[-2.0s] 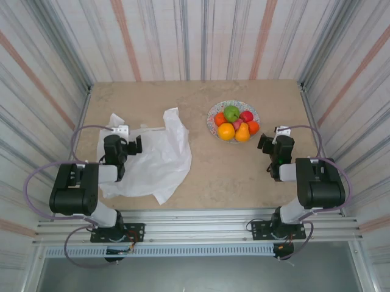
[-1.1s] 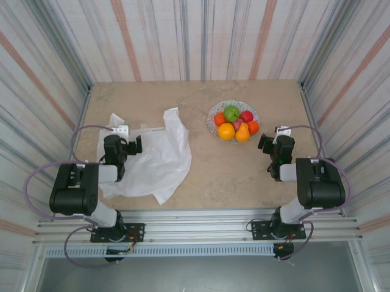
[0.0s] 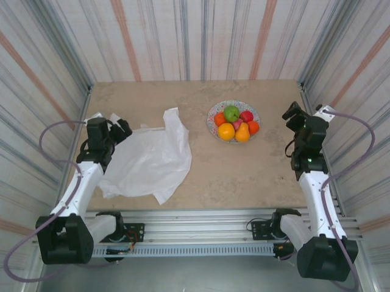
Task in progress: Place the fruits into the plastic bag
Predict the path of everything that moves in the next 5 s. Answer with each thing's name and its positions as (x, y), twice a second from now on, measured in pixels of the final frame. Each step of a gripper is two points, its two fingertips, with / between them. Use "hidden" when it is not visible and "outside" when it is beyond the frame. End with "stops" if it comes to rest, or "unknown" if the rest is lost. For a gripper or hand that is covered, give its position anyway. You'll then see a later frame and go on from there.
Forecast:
white plastic bag: (145, 159) (145, 159) (145, 159) (144, 157) (147, 144) (150, 134) (155, 136) (155, 136) (152, 131) (158, 130) (160, 131)
robot's left gripper: (109, 135)/(126, 123) (103, 149)/(118, 135) (96, 157)/(109, 144) (108, 153)/(109, 152) (119, 108)/(119, 108) (131, 94)/(131, 94) (138, 94)/(138, 94) (141, 96)/(141, 96) (114, 95)/(129, 93) (143, 131)/(158, 128) (150, 133)/(165, 129)
robot's right gripper: (294, 104)/(313, 117) (198, 130)/(217, 129) (174, 141)/(189, 138) (177, 139)/(177, 139) (172, 156)/(178, 153) (197, 131)/(208, 121) (194, 136)/(204, 130) (182, 128)/(186, 125) (177, 128)/(177, 128) (170, 125)/(170, 125) (170, 128)/(170, 128)

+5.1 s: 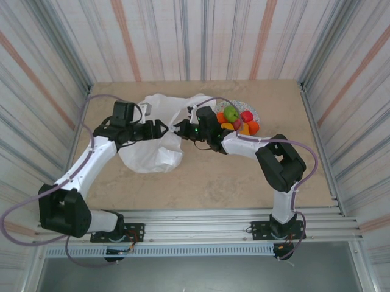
green apple: (232, 113) (232, 113) (232, 113) (232, 113) (232, 113) (232, 113) (232, 113) (232, 113) (230, 115) (221, 125) (211, 136)
robot's left gripper: (152, 132)/(167, 129) (160, 128)/(172, 128) (165, 126)/(168, 126) (156, 115)/(156, 115) (153, 114)/(153, 114) (153, 113)/(153, 113) (153, 120)/(153, 120) stops
robot's right gripper: (170, 129)/(170, 129) (171, 130)/(171, 130) (171, 131)/(171, 131) (186, 142)/(188, 143) (188, 135)/(201, 137) (217, 131)/(234, 132) (226, 118)/(246, 118) (222, 114)/(241, 112) (224, 116)/(238, 113) (225, 113)/(238, 110) (207, 139)/(219, 134)

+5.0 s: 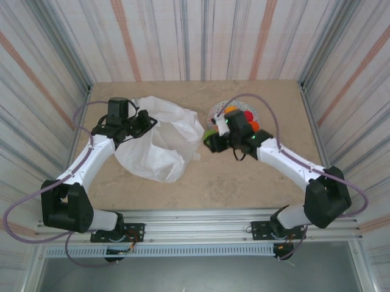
white plastic bag: (159, 139) (161, 140) (163, 142) (166, 143) stops
green apple: (210, 136) (191, 142) (175, 145) (174, 142) (172, 141) (168, 145) (165, 147) stops
robot's left gripper: (156, 121)/(156, 121) (160, 124)/(160, 124) (167, 126)/(167, 126) (170, 126)/(170, 126) (172, 127)/(172, 127) (166, 125)/(166, 125) stops
robot's right gripper: (205, 142)/(217, 137) (186, 162)/(196, 156) (167, 149)/(178, 143) (167, 143)/(178, 138) (162, 145)/(175, 139) (165, 143)/(180, 137) (175, 139)/(192, 134) (173, 141)/(185, 137) (190, 147)/(201, 143) (239, 120)/(256, 122) (241, 128)/(256, 130)

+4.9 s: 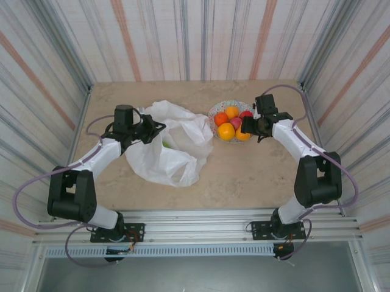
yellow-orange pear: (243, 133) (243, 133) (243, 133) (243, 133) (241, 132) (229, 139) (199, 152) (180, 147) (177, 137) stops
robot's right gripper: (242, 127)/(257, 130) (237, 132)/(253, 135) (236, 133)/(251, 135) (236, 134)/(250, 136) (239, 130)/(252, 132) (218, 148)/(229, 147) (194, 161)/(204, 158) (177, 154)/(186, 150) (174, 144)/(184, 140) (182, 138)/(193, 135) (177, 140)/(189, 138)

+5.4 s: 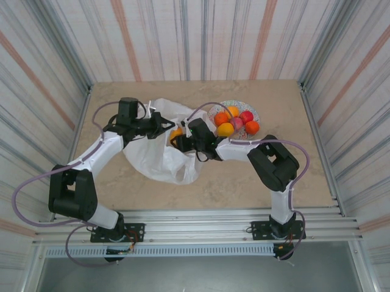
yellow-orange pear: (176, 136) (176, 130) (176, 123) (175, 118) stops
large yellow-orange orange: (226, 131) (226, 131) (226, 131) (226, 131) (226, 131) (226, 131) (226, 131) (226, 131) (223, 137) (205, 142) (187, 140)
robot's right gripper: (172, 142)/(183, 139) (167, 134)/(180, 133) (173, 136)/(188, 134) (184, 136)/(200, 134) (214, 124)/(233, 124) (220, 135)/(240, 133) (217, 134)/(235, 131) (219, 135)/(233, 132) (222, 139)/(236, 136) (199, 154)/(211, 149) (179, 146)/(190, 142)

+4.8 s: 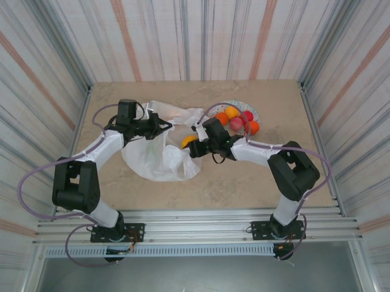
green apple: (153, 159) hidden hidden hidden hidden (154, 150) stops
large yellow-orange orange: (190, 143) (182, 133) (179, 132) (176, 133) (174, 135) hidden hidden hidden (163, 131) stops
robot's right gripper: (185, 150)/(196, 145) (176, 138)/(188, 135) (172, 134)/(184, 135) (166, 136)/(179, 137) (168, 136)/(184, 139) (180, 128)/(196, 132) (195, 122)/(211, 126) (226, 121)/(244, 123) (214, 117)/(231, 115) (214, 120)/(229, 117) (214, 120)/(228, 118)

